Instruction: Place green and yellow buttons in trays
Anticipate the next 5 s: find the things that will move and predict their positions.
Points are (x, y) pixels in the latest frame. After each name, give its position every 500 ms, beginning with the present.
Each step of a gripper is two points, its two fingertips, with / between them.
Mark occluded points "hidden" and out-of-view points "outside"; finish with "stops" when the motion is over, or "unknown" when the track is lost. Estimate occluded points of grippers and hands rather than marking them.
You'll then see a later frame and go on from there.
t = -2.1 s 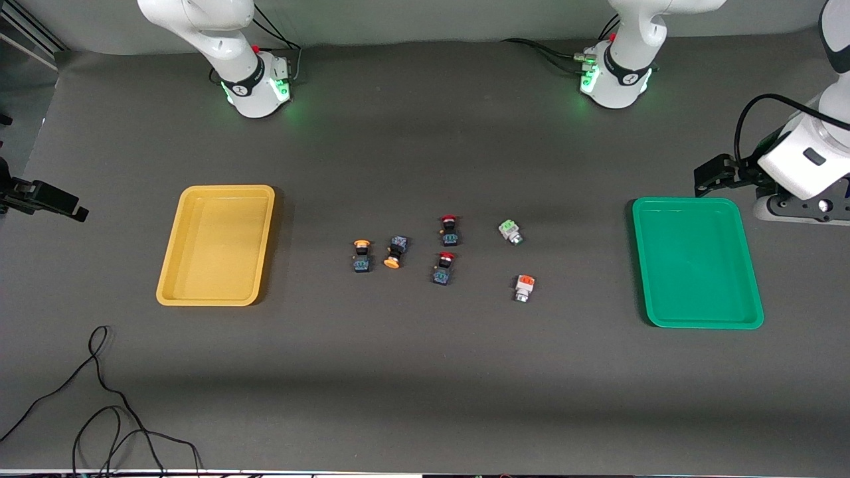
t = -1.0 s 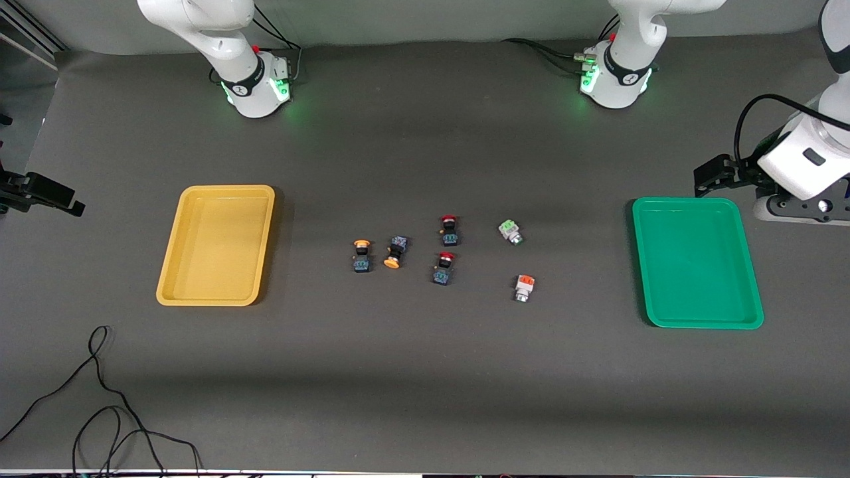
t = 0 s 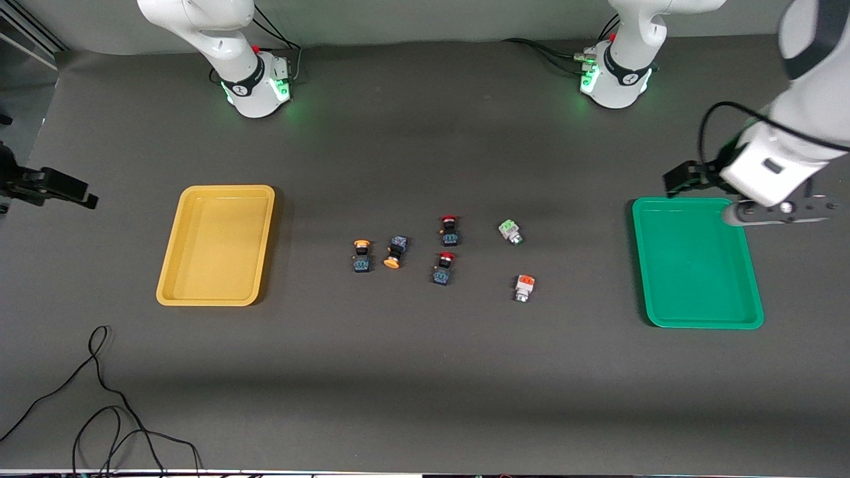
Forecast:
yellow button with black body: (361, 255) (361, 255) (361, 255) (361, 255) (361, 255) (361, 255) (327, 263) (230, 246) (211, 243) (229, 240) (240, 240)
white button with green top: (510, 232) (510, 232) (510, 232) (510, 232) (510, 232) (510, 232) (513, 239) (554, 231) (668, 230) (704, 243) (684, 254)
robot's left gripper: (670, 193)/(724, 189) (564, 186)/(608, 170) (504, 171)/(542, 152) (507, 208)/(540, 192) (503, 236)/(533, 222) (501, 237)/(523, 225) (505, 240)/(517, 233) (539, 231)/(554, 222) (658, 230)/(676, 226) (712, 238)/(729, 238) (660, 253)/(674, 253)
robot's right gripper: (48, 201)/(96, 204) (186, 205)/(231, 213) (277, 233)/(316, 239) (316, 245)/(352, 249) (337, 251)/(370, 255) (343, 257)/(364, 258) (324, 267)/(339, 269) (218, 242)/(237, 242) (198, 255)/(214, 253) (231, 242)/(245, 240) (230, 242)/(250, 239)

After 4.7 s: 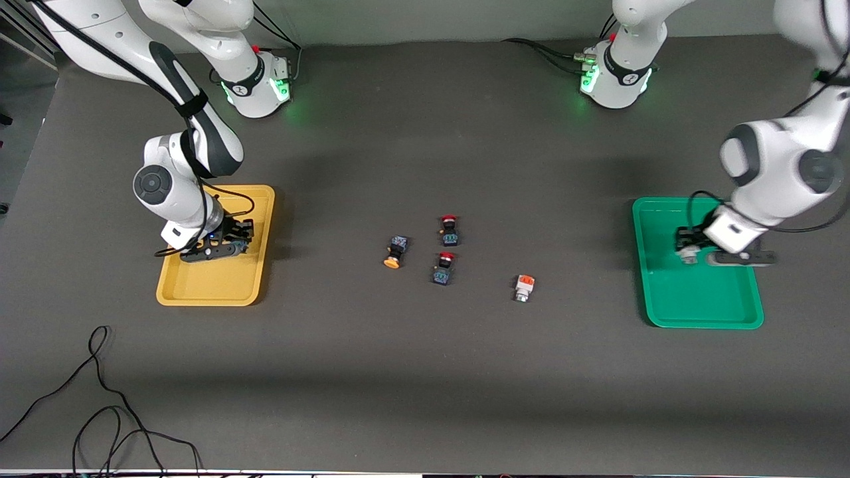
yellow button with black body: (396, 252) (396, 252) (396, 252) (396, 252) (396, 252) (396, 252) (394, 253) (391, 253) (328, 248) (192, 225) (143, 217)
white button with orange top: (525, 288) (525, 288) (525, 288) (525, 288) (525, 288) (525, 288) hidden hidden hidden (649, 278) (688, 271)
robot's left gripper: (678, 248)/(694, 248) (666, 255)/(680, 255) (711, 247)/(752, 247) (647, 265)/(690, 261) (550, 260)/(590, 265) (522, 259)/(559, 269) (512, 281)/(548, 288) (517, 283)/(532, 285) (521, 290)/(536, 291) (596, 274)/(613, 270) (736, 245)/(756, 243)
robot's right gripper: (234, 241)/(248, 239) (216, 240)/(246, 236) (192, 225)/(234, 223) (269, 241)/(310, 247) (348, 252)/(383, 264) (376, 243)/(408, 255) (377, 237)/(407, 249) (385, 248)/(400, 254) (328, 250)/(346, 254) (172, 217)/(194, 216) (107, 210)/(126, 205)

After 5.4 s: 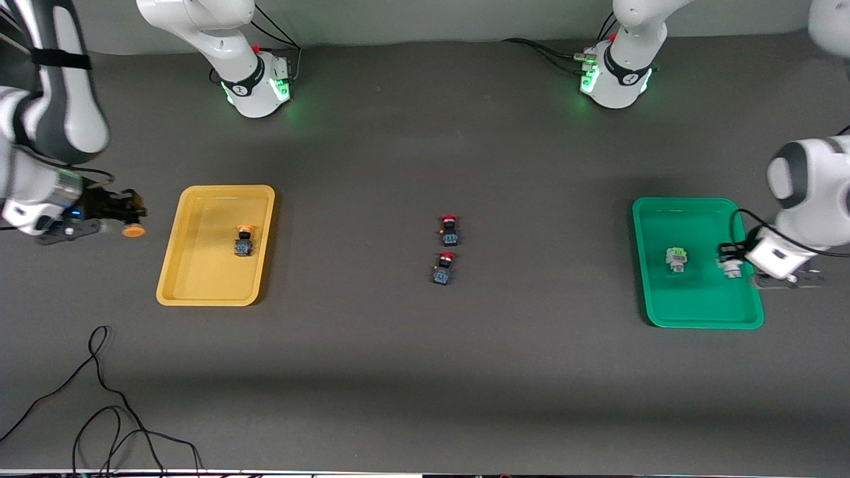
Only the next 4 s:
yellow button with black body: (133, 216) (176, 230) (202, 243) (207, 244) stops
robot's left gripper: (724, 259)/(741, 257) (713, 253)/(741, 252) (759, 237)/(808, 235) (777, 194)/(833, 193) (712, 184)/(768, 189) stops
robot's right gripper: (126, 217)/(143, 213) (173, 232)/(190, 229) (195, 242)/(210, 241) (201, 241)/(220, 242) (163, 235)/(198, 238) (69, 207)/(116, 209) outside/(52, 192) outside/(47, 190) (13, 190)/(64, 192)

